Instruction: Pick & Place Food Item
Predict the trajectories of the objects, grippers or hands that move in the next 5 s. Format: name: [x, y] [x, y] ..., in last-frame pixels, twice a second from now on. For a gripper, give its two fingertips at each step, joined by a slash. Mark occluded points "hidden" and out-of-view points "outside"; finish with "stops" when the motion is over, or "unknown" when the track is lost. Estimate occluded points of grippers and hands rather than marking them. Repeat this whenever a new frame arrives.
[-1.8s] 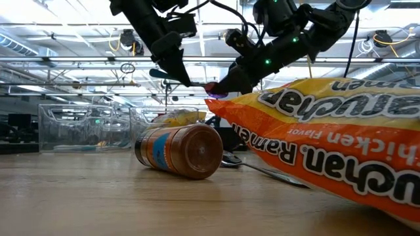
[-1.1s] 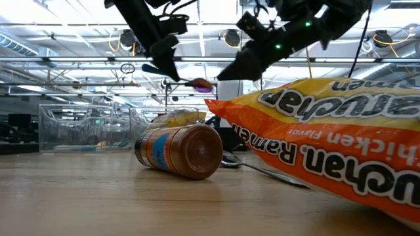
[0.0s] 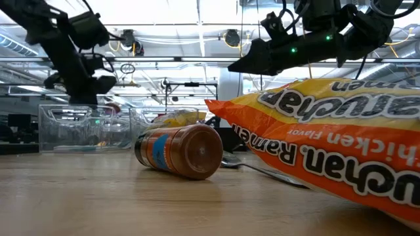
iridescent spoon with teal handle: [93, 109] [95, 119] [94, 129] [93, 140] [92, 145] stops
robot's left gripper: [98, 107]/[98, 107] [98, 116]/[99, 116] [104, 133]/[105, 133] [106, 135]/[109, 135] [113, 125]/[116, 125] [130, 84]/[132, 83] [158, 29]/[157, 26] outside outside outside outside
robot's right gripper: [230, 68]/[237, 69] [230, 68]/[236, 71] [229, 67]/[234, 70] [229, 69]/[234, 73] [230, 73]/[235, 77] [231, 79]/[235, 83] [238, 80]/[239, 86] [255, 56]/[246, 68] [304, 34]/[285, 56] [320, 24]/[298, 51] [320, 23]/[297, 48]

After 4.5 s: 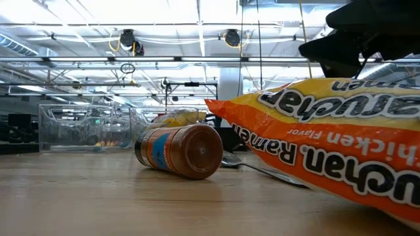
robot's left gripper: outside outside [262, 1]/outside [254, 14]/outside [254, 31]/[260, 6] [254, 44]/[258, 26] [263, 25]/outside [266, 8]/outside [260, 23]/outside [257, 35]/[268, 12] [255, 42]/[265, 22]
robot's right gripper: [320, 24]/[298, 51] [320, 24]/[298, 50] outside outside outside outside outside outside outside outside outside

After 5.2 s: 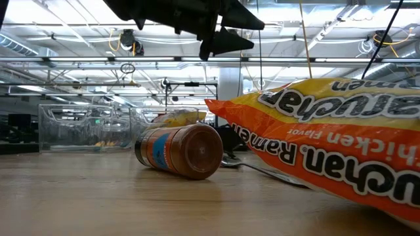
robot's left gripper: [254, 44]/[263, 26] [254, 45]/[263, 27] [254, 45]/[263, 26] [257, 39]/[266, 18] stops

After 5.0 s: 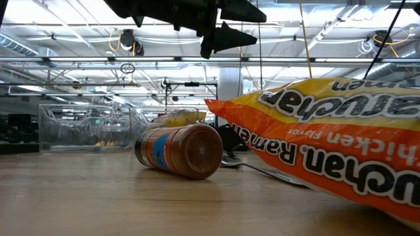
robot's left gripper: [256, 40]/[266, 19] [256, 41]/[265, 21] [255, 42]/[264, 25] [255, 41]/[264, 25] [255, 42]/[264, 24] [255, 43]/[264, 23] [255, 43]/[264, 23] [253, 44]/[263, 27] stops
robot's right gripper: outside outside outside outside outside/[416, 45] outside/[404, 7] outside outside outside outside outside

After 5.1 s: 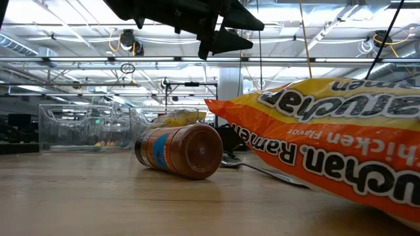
white spice jar: hidden hidden hidden hidden hidden hidden hidden [347, 65] [298, 57] [287, 73] hidden
robot's left gripper: [253, 44]/[263, 27] [253, 40]/[264, 22] [253, 39]/[264, 21] [253, 39]/[264, 22] [253, 40]/[264, 22] [253, 40]/[264, 22] [253, 39]/[264, 22] [241, 37]/[250, 24] [224, 51]/[230, 42] [208, 51]/[210, 42] [201, 57]/[204, 49]
robot's right gripper: outside outside outside outside outside outside outside [323, 46]/[318, 67] [294, 43]/[294, 53] [285, 81]/[288, 86] [284, 97]/[286, 100]

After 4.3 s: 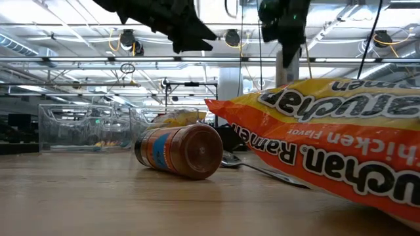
robot's left gripper: [213, 48]/[217, 38] [204, 55]/[206, 47] [200, 58]/[202, 51] [201, 57]/[202, 49] [200, 59]/[202, 50] [200, 59]/[201, 51] [200, 59]/[201, 51] [200, 59]/[201, 50] stops
robot's right gripper: [286, 68]/[288, 74] [281, 90]/[284, 94] [286, 107]/[288, 110] [286, 122]/[289, 124] [286, 123]/[288, 125] [283, 123]/[286, 125] [285, 128]/[288, 129] [285, 128]/[288, 129] [284, 126]/[288, 127] [281, 101]/[286, 102] [255, 68]/[265, 72]

